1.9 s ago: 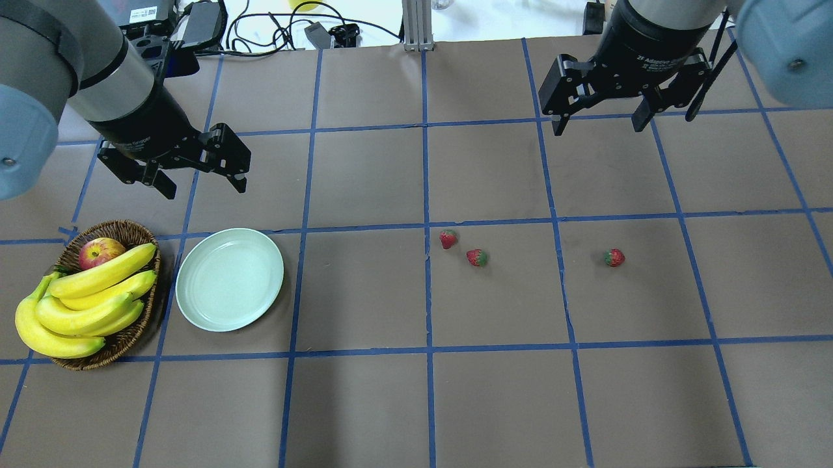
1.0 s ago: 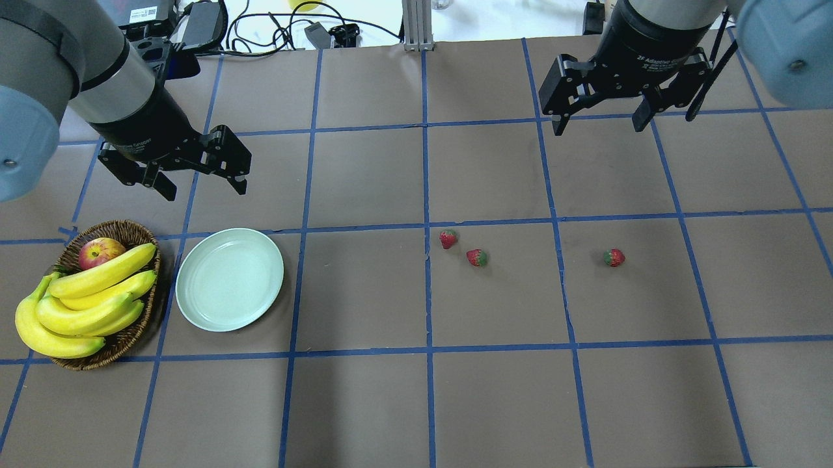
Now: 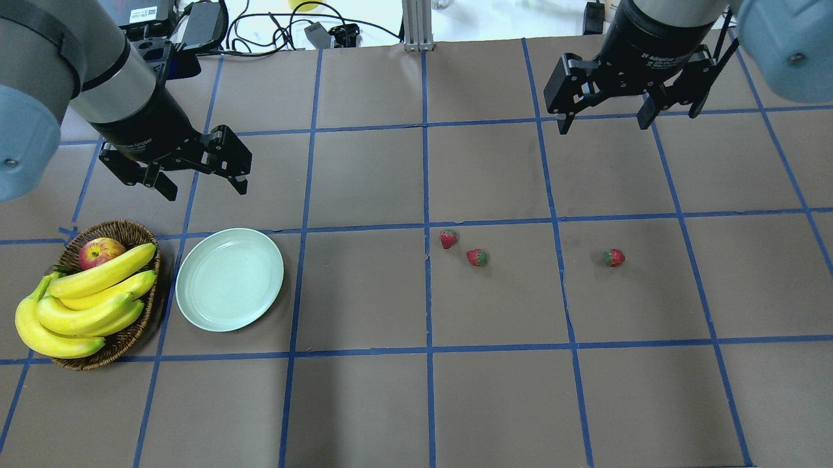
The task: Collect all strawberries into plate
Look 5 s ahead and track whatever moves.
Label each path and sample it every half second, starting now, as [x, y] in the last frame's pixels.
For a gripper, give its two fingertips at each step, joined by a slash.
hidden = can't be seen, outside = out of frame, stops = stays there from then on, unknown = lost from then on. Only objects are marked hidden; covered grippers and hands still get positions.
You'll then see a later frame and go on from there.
small red strawberry: [448, 239] [448, 239] [448, 239] [448, 239] [448, 239] [448, 239] [448, 239] [446, 239] [443, 233] [392, 238] [364, 247]
robot's right gripper: [564, 127]/[638, 124] [560, 133]/[632, 130] [554, 134]/[623, 132] [522, 133]/[584, 132] [447, 167]/[499, 166] [427, 218]/[474, 215] [426, 237]/[466, 234] [433, 240]/[456, 238] [433, 230]/[449, 229] [387, 236]/[402, 238] [346, 248]/[362, 251]

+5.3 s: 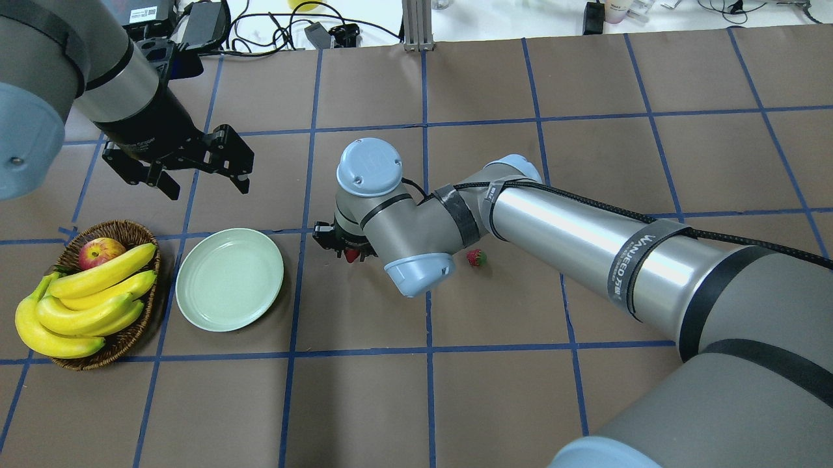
small red strawberry: [351, 252] hidden hidden hidden [367, 239] [367, 239] [367, 239] hidden hidden [367, 239] [367, 239]
red strawberry with green top: [478, 257] [478, 257] [478, 257] [478, 257] [478, 257] [477, 255] [433, 245] [379, 265] [379, 273] [379, 281] [379, 281]
robot's right gripper: [342, 250]/[362, 253] [343, 237]/[390, 239] [409, 212]/[457, 209] [455, 242]/[498, 238] [463, 261]/[493, 259] [468, 257]/[484, 256] [422, 247]/[439, 250] [368, 265]/[385, 269] [357, 266]/[387, 274] [383, 233]/[431, 242] [497, 221]/[547, 223]

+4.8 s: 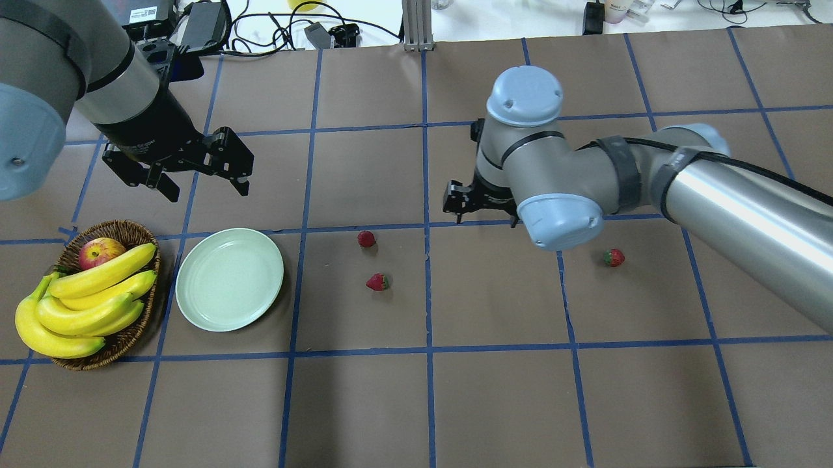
red strawberry with green top: [613, 257] [613, 257] [613, 257] [613, 257] [613, 250] [602, 239] [551, 226] [452, 234] [384, 243] [388, 249] [392, 254]
robot's right gripper: [460, 218]/[510, 222] [564, 237]/[614, 234] [593, 257]/[641, 252] [591, 267]/[632, 261] [600, 264]/[622, 260] [597, 243]/[616, 240] [517, 229]/[537, 230] [412, 237]/[431, 240] [370, 248]/[389, 252] [366, 249]/[394, 256] [364, 216]/[414, 227]

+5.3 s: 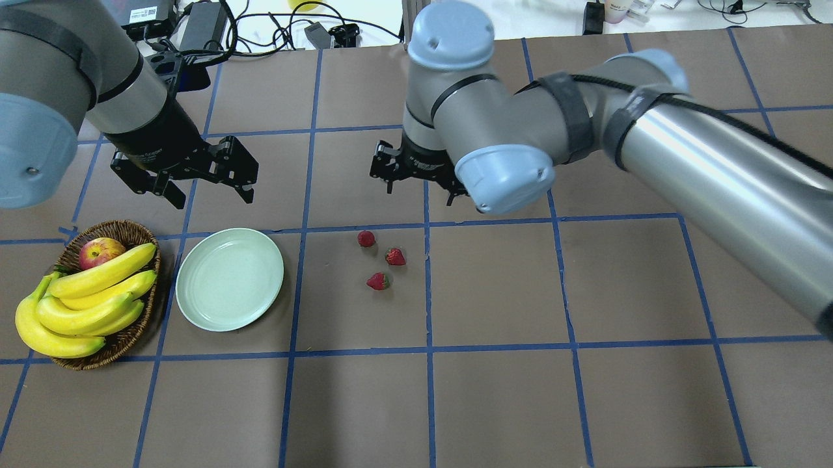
small red strawberry: [367, 239] [367, 239] [367, 239] [367, 239] [367, 239] [367, 239] [367, 239] [367, 239] [365, 240] [334, 224] [302, 207]
robot's left gripper: [186, 205]/[249, 199] [191, 201]/[252, 195] [216, 198]/[271, 193] [258, 190]/[308, 184] [312, 205]/[359, 200] [328, 227]/[373, 223] [338, 240]/[382, 236] [342, 247]/[382, 243] [355, 250]/[376, 248] [358, 244]/[374, 242] [322, 215]/[339, 212]
robot's right gripper: [394, 188]/[448, 200] [499, 149]/[567, 153] [558, 131]/[634, 131] [561, 138]/[637, 134] [557, 144]/[632, 139] stops

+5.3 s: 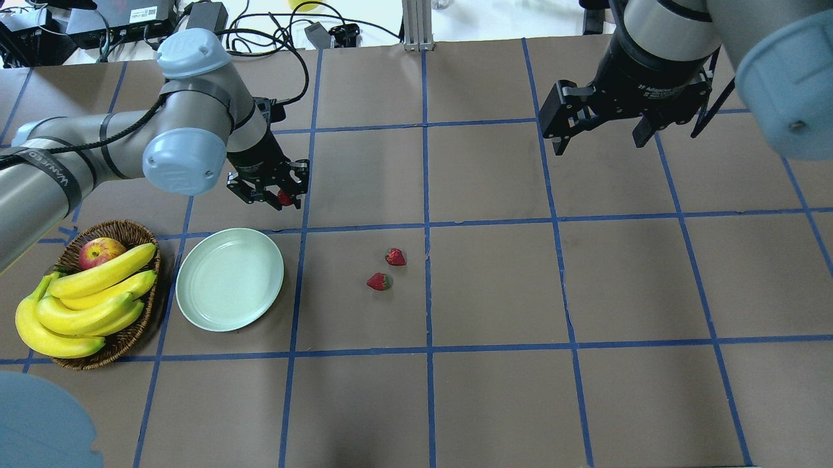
small red strawberry: [285, 198] [259, 228] [232, 259] [231, 270] stops
red strawberry with green top: [394, 257] [394, 257] [394, 257] [394, 257] [394, 257] [394, 257] [394, 257] [394, 257] [394, 257] [393, 257] [379, 223]
robot's left gripper: [284, 210]/[300, 207] [226, 248]/[243, 246] [218, 276]/[236, 274] [204, 249]/[250, 241] [279, 216]/[325, 210] [342, 220]/[389, 217] [365, 245]/[410, 241] [372, 254]/[413, 250] [378, 257]/[410, 254] [387, 258]/[404, 256] [380, 227]/[395, 225]

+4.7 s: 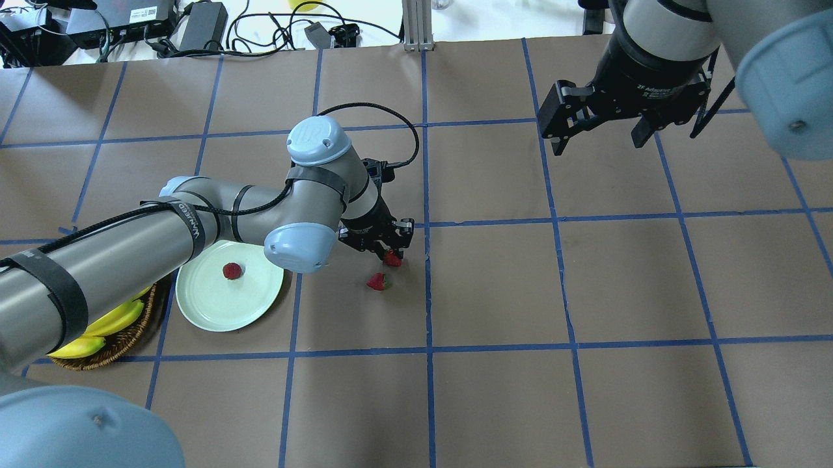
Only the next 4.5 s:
red strawberry with green top: [392, 257] [356, 206] [261, 195] [254, 232] [249, 269] [256, 290] stops
robot's left gripper: [388, 253]/[404, 251] [355, 203]/[371, 200] [257, 193]/[273, 193] [232, 245]/[248, 247] [229, 253]/[255, 255] [249, 232]/[295, 230] [324, 242]/[371, 234] [357, 266]/[402, 257] [361, 277]/[404, 269] [362, 287]/[404, 279]

